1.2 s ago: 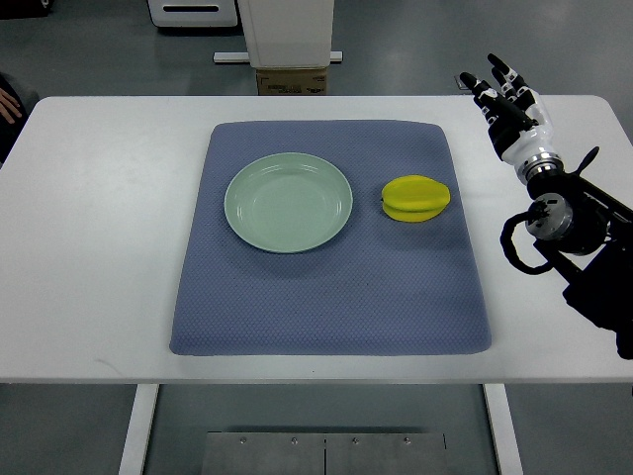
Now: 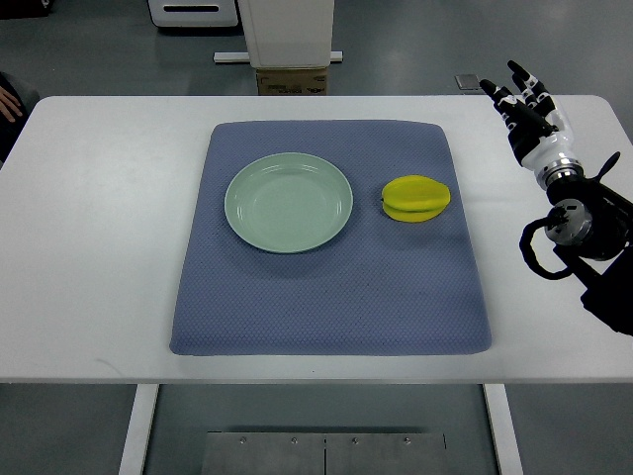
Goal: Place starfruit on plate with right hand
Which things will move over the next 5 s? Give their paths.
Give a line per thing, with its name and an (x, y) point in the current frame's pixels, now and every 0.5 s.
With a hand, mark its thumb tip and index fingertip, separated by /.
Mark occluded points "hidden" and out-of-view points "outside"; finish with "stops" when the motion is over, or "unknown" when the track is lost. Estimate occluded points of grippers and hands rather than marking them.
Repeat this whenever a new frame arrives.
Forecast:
yellow starfruit: (415, 199) (415, 199) (415, 199) (415, 199) (415, 199) (415, 199) (415, 199) (415, 201) (413, 202) (409, 178) (369, 145)
black and white robot hand: (483, 83)/(509, 62) (493, 80)/(515, 50) (483, 109)/(498, 66) (453, 159)/(449, 105) (426, 196)/(415, 140) (411, 221)/(399, 165) (400, 218)/(393, 167) (399, 213)/(392, 169) (395, 210)/(389, 173) (390, 186)/(383, 149) (350, 155)/(341, 114)

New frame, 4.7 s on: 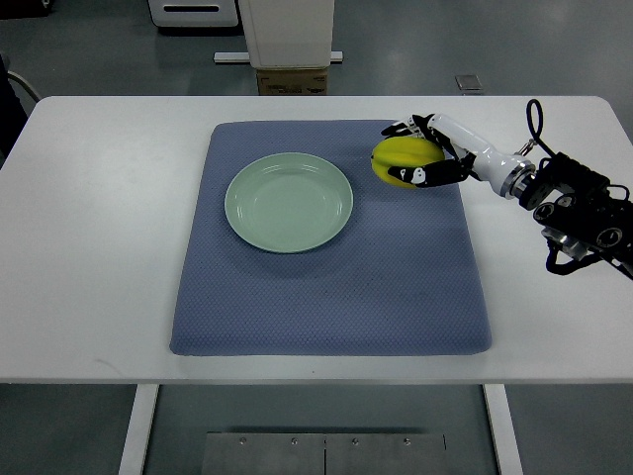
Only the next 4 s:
yellow starfruit: (408, 162) (351, 136) (301, 165) (308, 179) (314, 193) (311, 198) stops
black and white robot hand: (389, 171)/(382, 133) (332, 147)/(322, 106) (282, 176)/(271, 136) (290, 189)/(278, 144) (299, 202)/(286, 151) (301, 174)/(297, 118) (344, 135)/(354, 81) (427, 107)/(451, 69) (455, 121)/(481, 91)

